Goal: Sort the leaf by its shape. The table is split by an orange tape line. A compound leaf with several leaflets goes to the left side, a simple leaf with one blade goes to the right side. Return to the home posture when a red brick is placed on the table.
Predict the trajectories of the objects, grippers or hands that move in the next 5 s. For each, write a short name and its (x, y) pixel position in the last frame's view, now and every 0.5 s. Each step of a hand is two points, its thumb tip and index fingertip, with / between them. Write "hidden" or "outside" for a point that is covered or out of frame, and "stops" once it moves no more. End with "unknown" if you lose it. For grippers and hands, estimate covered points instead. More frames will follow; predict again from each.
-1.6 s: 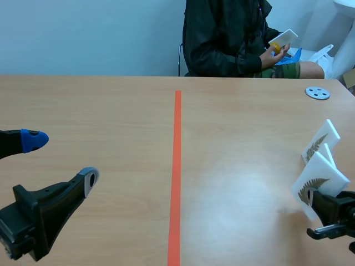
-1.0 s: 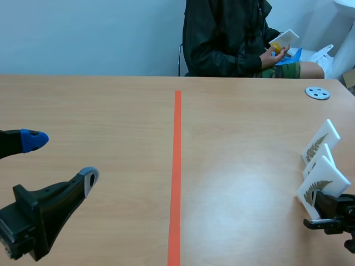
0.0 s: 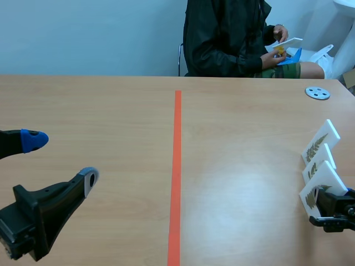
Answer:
white card with ginkgo leaf: (287, 44) (287, 45) (287, 45) (284, 42) (282, 40) (283, 38) (258, 35) (199, 134) (176, 182) (177, 188) (177, 188)
hand on the left: (278, 50)/(286, 52) (278, 50)/(286, 52) (278, 50)/(286, 52) (276, 48)/(284, 51) (273, 46)/(282, 49) (272, 45)/(282, 47) (244, 40)/(255, 48) (188, 128)/(207, 128) (165, 170)/(190, 168) (195, 143)/(214, 143) (246, 89)/(253, 92)
hand on the right: (278, 40)/(281, 43) (281, 40)/(291, 39) (285, 40)/(301, 36) outside outside outside (269, 60)/(275, 63) (271, 61)/(275, 64) (271, 62)/(275, 65) outside outside
robot's left gripper: (72, 152) (72, 152) (72, 152) (72, 152) (72, 152) (72, 152) (72, 152) (72, 152) (73, 157) (82, 162) (115, 179)
robot's right gripper: (325, 185) (330, 156) (330, 96) (320, 80) (241, 120) (242, 133) (241, 140) stops

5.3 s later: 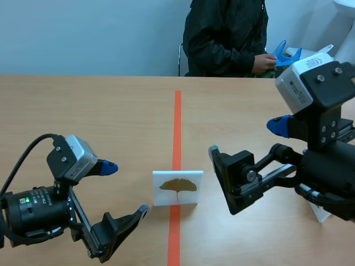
white card with ginkgo leaf: (177, 188) (177, 188) (177, 188) (177, 187) (141, 174) (82, 153) (23, 132) (11, 132) (23, 138) (28, 144) (29, 145)
tall white card with narrow leaf: hidden hidden hidden hidden hidden hidden (295, 28) (287, 32) (288, 30) (288, 31) (286, 32)
hand on the left: (276, 57)/(276, 62) (275, 56)/(275, 61) (275, 56)/(274, 61) (275, 56)/(274, 61) (276, 52)/(277, 57) (280, 45)/(283, 51) (283, 38)/(288, 44) (277, 40)/(283, 44) (277, 39)/(284, 41) (277, 40)/(285, 42) (276, 42)/(283, 44)
hand on the right: outside outside outside outside outside outside (288, 31)/(295, 29) (281, 34)/(288, 33) (276, 36)/(285, 35) (273, 40)/(279, 41) (271, 42)/(275, 43)
robot's left gripper: (130, 184) (167, 190) (178, 185) (176, 183) (166, 160) (66, 93) (17, 120) (7, 126) (30, 131) (29, 135) (13, 108)

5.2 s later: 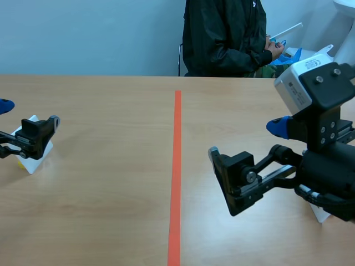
tall white card with narrow leaf: (285, 33) (287, 31) (285, 26) (264, 46) (227, 103) (191, 160) (176, 182) stops
hand on the left: (275, 43)/(283, 45) (276, 41)/(284, 42) (274, 37)/(283, 39) (254, 54)/(267, 58) (217, 97)/(237, 102) (180, 140)/(206, 146) (199, 100)/(220, 105) (256, 4)/(262, 7) outside outside outside
hand on the right: (270, 42)/(274, 44) (270, 42)/(275, 43) (272, 46)/(276, 48) (273, 55)/(276, 58) (272, 57)/(275, 61) (271, 60)/(273, 64) (274, 45)/(277, 52) (282, 20)/(285, 31) outside outside outside
robot's left gripper: (35, 109) (81, 145) (90, 156) (92, 152) (92, 150) (92, 150) (101, 156) (108, 169) (127, 178) (156, 182) (174, 184)

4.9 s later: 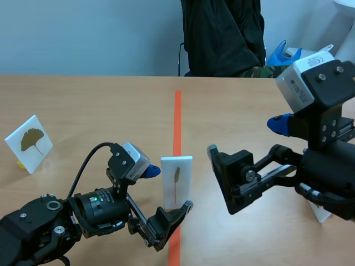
tall white card with narrow leaf: (176, 182) (177, 182) (175, 174) (149, 146) (66, 153) (32, 154) (12, 158) (10, 166) stops
hand on the left: outside outside outside outside outside outside (270, 53)/(274, 58) (274, 55)/(277, 60) (275, 53)/(279, 58) (276, 51)/(282, 55) (278, 49)/(285, 52)
hand on the right: outside outside outside outside outside outside (318, 33)/(323, 32) outside outside outside (277, 47)/(287, 55)
robot's left gripper: (172, 183) (182, 183) (180, 181) (158, 137) (69, 152) (19, 152) (15, 153) (14, 158) (8, 154) outside (53, 114)

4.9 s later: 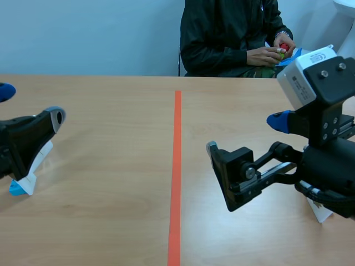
red and green brick stack: (281, 52) (278, 50) (273, 44) (238, 87) (203, 130) (168, 172) (169, 176) (171, 180) (172, 183) stops
hand on the left: (278, 49)/(285, 51) (276, 49)/(284, 54) (266, 45)/(281, 49) (227, 86)/(249, 86) (188, 127)/(217, 123) (149, 168)/(185, 160) (189, 129)/(215, 125) (229, 89)/(245, 91) (270, 49)/(275, 57) stops
hand on the right: (277, 48)/(287, 55) (278, 42)/(286, 53) (279, 42)/(286, 58) (278, 50)/(286, 61) (277, 58)/(286, 64) (276, 66)/(286, 67) (273, 63)/(278, 67) (269, 59)/(270, 67) (266, 55)/(262, 68) stops
robot's left gripper: (39, 99) (101, 144) (115, 150) (112, 153) (115, 152) stops

